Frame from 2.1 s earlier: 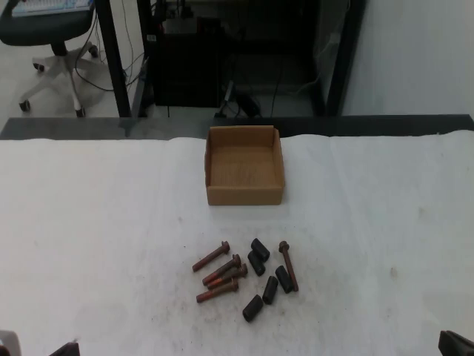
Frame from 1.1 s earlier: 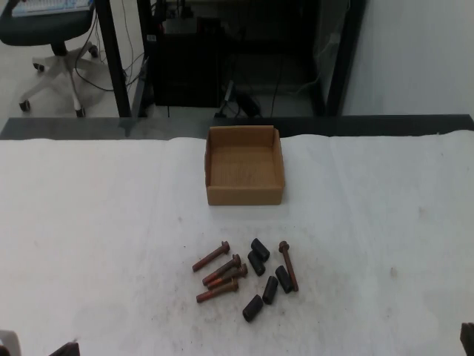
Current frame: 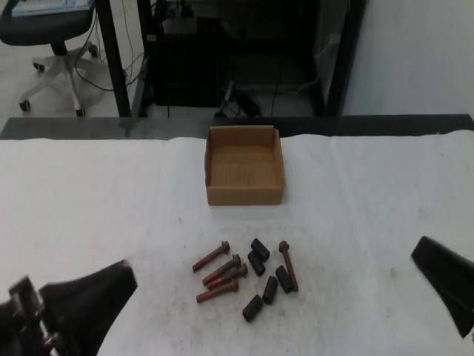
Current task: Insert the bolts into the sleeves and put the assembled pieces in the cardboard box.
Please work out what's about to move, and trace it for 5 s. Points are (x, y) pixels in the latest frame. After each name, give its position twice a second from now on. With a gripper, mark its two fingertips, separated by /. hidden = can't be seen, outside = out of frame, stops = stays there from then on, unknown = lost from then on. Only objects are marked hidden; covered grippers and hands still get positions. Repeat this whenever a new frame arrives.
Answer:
rusty bolt: (212, 256) (212, 256) (212, 256) (212, 256) (212, 256) (212, 256) (211, 256) (209, 257) (200, 203) (180, 147) (157, 215)
left gripper: (126, 266)/(134, 279) (197, 268)/(192, 294) (229, 219)/(227, 233) (215, 246)/(223, 263) (210, 250)/(227, 273) (209, 255)/(228, 277) (208, 260)/(229, 281) (209, 259)/(231, 278) (207, 193)/(222, 210) (191, 123)/(195, 138) (163, 190)/(168, 205)
right gripper: (413, 254)/(424, 240) (389, 234)/(390, 221) (376, 186)/(376, 173) (376, 189)/(376, 175) (379, 197)/(379, 182) (383, 206)/(382, 192) (385, 206)/(384, 192) (388, 205)/(387, 191) (387, 207)/(387, 193) (365, 217)/(363, 202) (317, 234)/(311, 214)

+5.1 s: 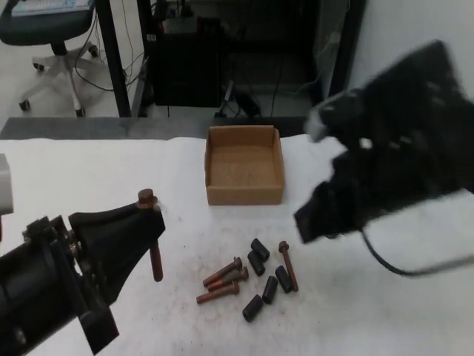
rusty bolt: (151, 234) (154, 249) (157, 269) (158, 281) (158, 281) (158, 281) (154, 251) (150, 187) (167, 139) (214, 114) (233, 105)
black sleeve: (260, 249) (260, 249) (260, 249) (260, 249) (260, 249) (261, 250) (259, 213) (272, 154) (308, 169) (274, 223) (267, 187)
left gripper: (156, 208)/(161, 223) (159, 222)/(164, 238) (162, 243)/(167, 258) (164, 256)/(168, 271) (164, 256)/(168, 271) (164, 257)/(168, 271) (159, 227)/(164, 241) (150, 162)/(159, 177) (166, 111)/(174, 127) (219, 87)/(223, 100) (239, 75)/(244, 91)
right gripper: (304, 238)/(298, 217) (278, 236)/(278, 223) (259, 250)/(265, 234) (250, 266)/(262, 244) (252, 271)/(264, 245) (254, 271)/(264, 246) (253, 231)/(262, 209) (266, 168)/(272, 148) (301, 185)/(303, 164) (268, 238)/(274, 221) (259, 202)/(267, 184)

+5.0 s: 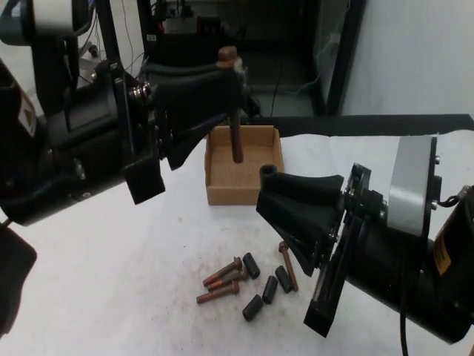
rusty bolt: (233, 104) (244, 119) (254, 133) (256, 142) (258, 169) (261, 188) (269, 161) (269, 127) (255, 152) (253, 169) (253, 172)
black sleeve: (267, 186) (262, 195) (258, 200) (257, 192) (258, 185) (260, 179) (268, 152) (266, 119) (252, 145) (251, 165) (252, 169)
left gripper: (238, 74)/(243, 90) (250, 90)/(255, 105) (261, 104)/(265, 118) (264, 114)/(268, 129) (260, 129)/(272, 153) (232, 84)/(253, 114) (183, 84)/(198, 109) (161, 217)/(163, 239) (157, 254)/(160, 272) (157, 271)/(159, 287) (172, 283)/(161, 322)
right gripper: (259, 202)/(267, 183) (255, 210)/(263, 191) (251, 216)/(259, 196) (249, 208)/(257, 188) (250, 201)/(259, 181) (251, 194)/(261, 174) (256, 168)/(266, 148) (249, 130)/(265, 116) (232, 141)/(253, 139) (230, 147)/(253, 151) (271, 108)/(293, 108)

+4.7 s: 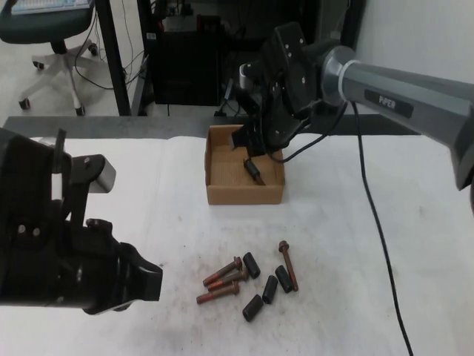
rusty bolt: (223, 272) (223, 272) (223, 272) (223, 272) (223, 272) (224, 273) (225, 274) (224, 274) (223, 272) (212, 234) (188, 216)
rusty bolt: (229, 280) (229, 280) (229, 280) (229, 280) (229, 280) (229, 281) (230, 286) (231, 291) stops
rusty bolt: (218, 293) (218, 293) (218, 293) (218, 293) (218, 293) (218, 294) (219, 299) (220, 303) stops
left gripper: (159, 272)/(159, 288) (181, 291)/(162, 344) (213, 266)/(208, 303) (227, 256)/(229, 285) (229, 256)/(233, 282) (230, 258)/(235, 282) (233, 265)/(241, 292) (232, 268)/(239, 299) (230, 267)/(238, 296) (223, 230)/(237, 261) (200, 210)/(213, 241)
right gripper: (232, 142)/(254, 150) (298, 85)/(318, 80) (382, 203)/(387, 190) (417, 263)/(416, 246) (419, 284)/(417, 267) (419, 288)/(418, 271) (419, 288)/(418, 271) (419, 288)/(418, 271) (419, 288)/(418, 271) (412, 264)/(410, 247) (378, 248)/(379, 235)

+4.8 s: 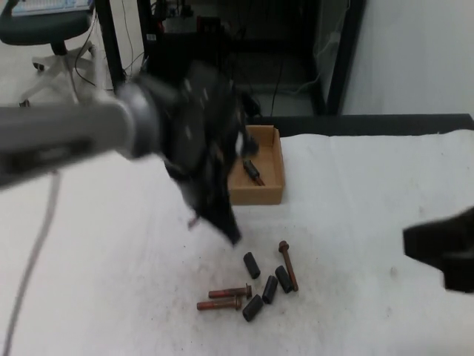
rusty bolt: (206, 211) (160, 224) (115, 238) (105, 239) (105, 238) (105, 238) (105, 238) (104, 237) (104, 226) (117, 161) (156, 59)
black sleeve: (251, 266) (251, 266) (251, 266) (251, 266) (251, 266) (251, 266) (251, 266) (251, 266) (252, 266) (249, 214) (233, 152)
left gripper: (218, 208)/(236, 240) (172, 214)/(179, 243) (126, 220)/(122, 247) (116, 219)/(109, 247) (116, 219)/(109, 247) (116, 219)/(109, 247) (116, 219)/(109, 247) (116, 219)/(109, 249) (115, 208)/(106, 241) (125, 137)/(120, 165) (157, 24)/(162, 42)
right gripper: (407, 250)/(406, 233) (333, 244)/(340, 239) (259, 238)/(273, 246) (232, 242)/(251, 251) (226, 247)/(246, 253) (230, 257)/(252, 262) (229, 264)/(251, 271) (231, 270)/(252, 273) (234, 269)/(254, 272) (237, 221)/(253, 217) (226, 171)/(235, 152)

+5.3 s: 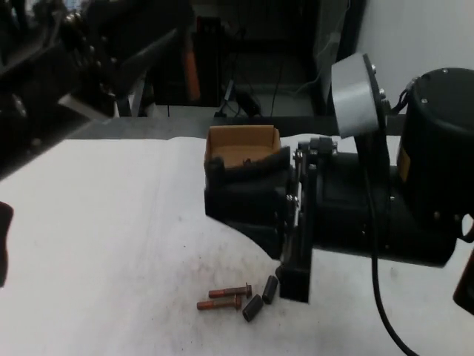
rusty bolt: (185, 39) (188, 40) (190, 40) (193, 41) (209, 57) (217, 75) (221, 92) (226, 107) (231, 122) (236, 139) (280, 105)
black sleeve: (216, 179) (217, 163) (218, 147) (219, 131) (220, 134) (221, 140) (224, 141) (227, 135) (231, 131) (235, 133) (278, 102)
left gripper: (184, 0)/(190, 16) (186, 0)/(193, 16) (189, 0)/(196, 16) (191, 0)/(199, 16) (208, 20)/(216, 35) (217, 39)/(224, 55) (216, 49)/(226, 68) (214, 53)/(229, 76) (209, 46)/(229, 73) (194, 0)/(216, 22) (154, 0)/(169, 4)
right gripper: (207, 202)/(215, 179) (208, 186)/(216, 163) (209, 170)/(217, 147) (210, 154)/(218, 131) (210, 155)/(219, 132) (212, 160)/(220, 136) (214, 159)/(223, 135) (218, 152)/(226, 130) (221, 147)/(230, 126) (224, 150)/(233, 128) (269, 126)/(276, 104)

